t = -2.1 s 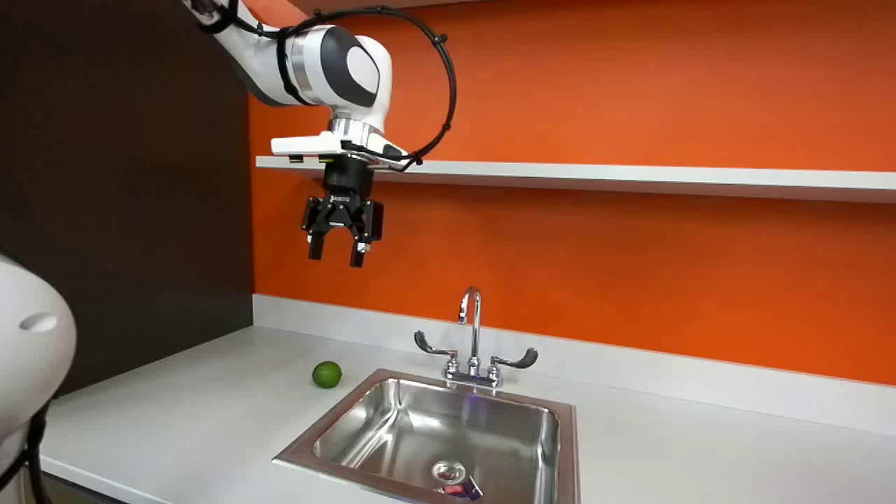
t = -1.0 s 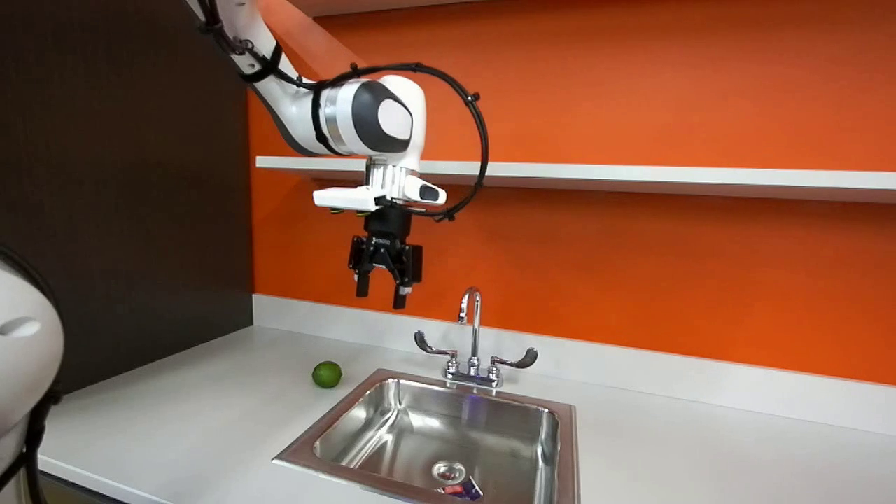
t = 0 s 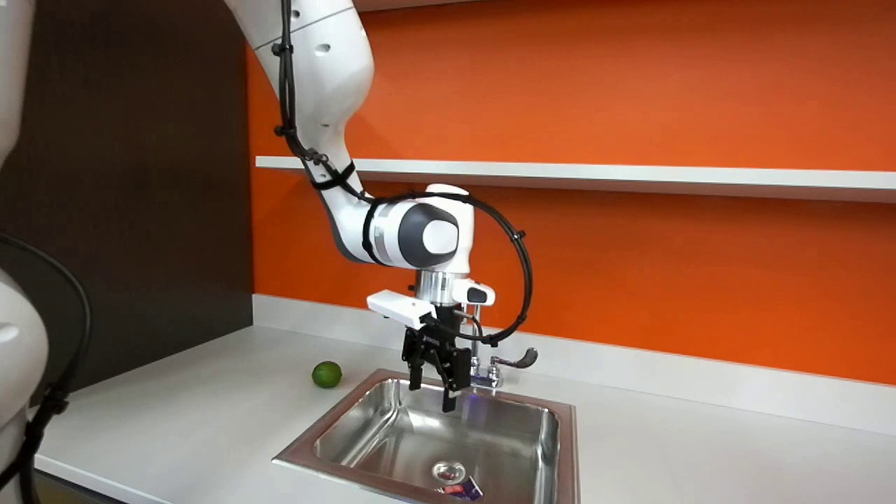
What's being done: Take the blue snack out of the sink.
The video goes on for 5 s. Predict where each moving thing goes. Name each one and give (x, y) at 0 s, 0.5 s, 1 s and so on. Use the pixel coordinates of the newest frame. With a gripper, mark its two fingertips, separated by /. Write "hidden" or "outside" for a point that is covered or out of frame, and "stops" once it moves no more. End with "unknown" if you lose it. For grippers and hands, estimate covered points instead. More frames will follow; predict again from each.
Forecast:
gripper: (450, 409)/(416, 391) (460, 437)/(427, 418) (466, 451)/(433, 432) (467, 451)/(434, 432) (467, 464)/(435, 444) (466, 481)/(436, 459) (458, 491)/(430, 469) outside/(433, 483) outside/(432, 490) outside/(436, 494) outside/(440, 497)

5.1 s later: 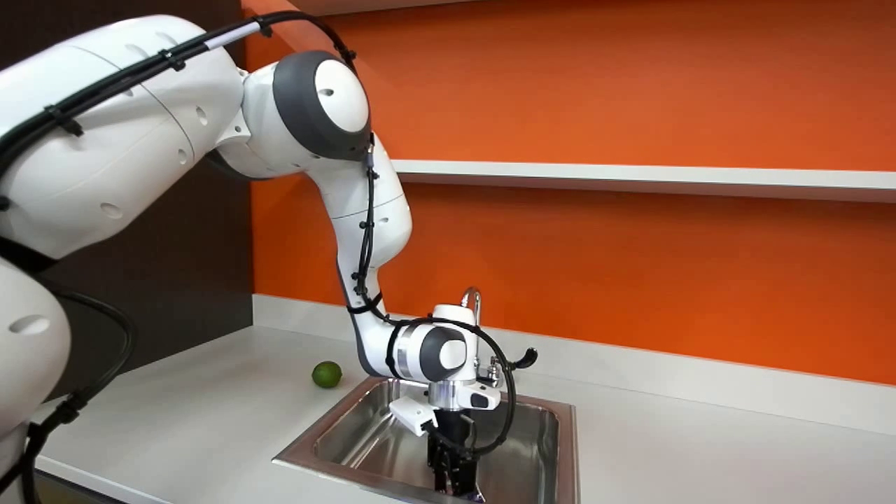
blue snack bar: (448, 500) (447, 495) (447, 491) (442, 455) (426, 418) (392, 392) (341, 390) (305, 393) (293, 403) (290, 411) (289, 412)
gripper: outside/(441, 498) outside/(448, 503) (456, 503)/(448, 496) (454, 459)/(446, 453) (440, 421)/(432, 417) (405, 390)/(395, 388) (350, 385)/(338, 385) (313, 391)/(300, 393) (303, 402)/(289, 404) (307, 405)/(281, 410) (323, 385)/(278, 391)

